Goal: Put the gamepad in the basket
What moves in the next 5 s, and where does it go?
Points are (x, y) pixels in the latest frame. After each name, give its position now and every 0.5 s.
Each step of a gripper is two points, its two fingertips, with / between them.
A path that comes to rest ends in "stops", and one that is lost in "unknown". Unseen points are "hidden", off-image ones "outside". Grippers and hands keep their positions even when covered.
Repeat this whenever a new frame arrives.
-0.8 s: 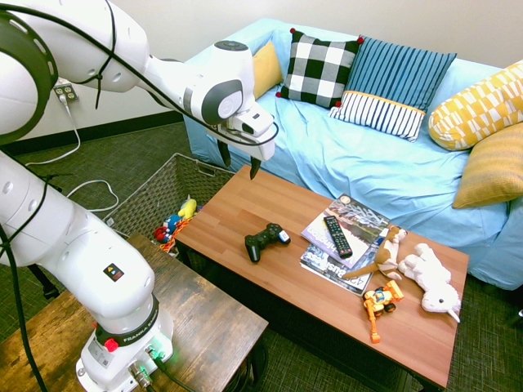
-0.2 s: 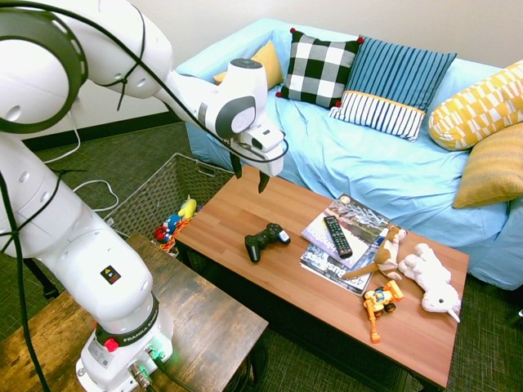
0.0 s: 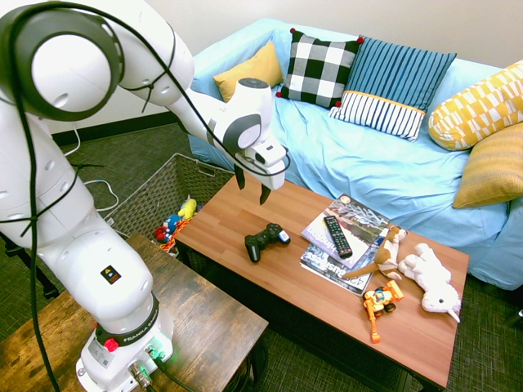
black gamepad: (266, 240) (266, 240) (266, 240) (266, 240) (266, 240) (267, 240) (269, 230) (251, 198) (214, 158) (188, 163) (169, 178)
gripper: (263, 201)/(244, 187) (264, 220)/(248, 206) (266, 231)/(251, 217) (272, 244)/(259, 229) (276, 249)/(263, 233) (276, 248)/(265, 234) (275, 241)/(266, 229) (269, 203)/(258, 193) (220, 157)/(207, 151) (202, 160)/(189, 155) (178, 176)/(167, 172)

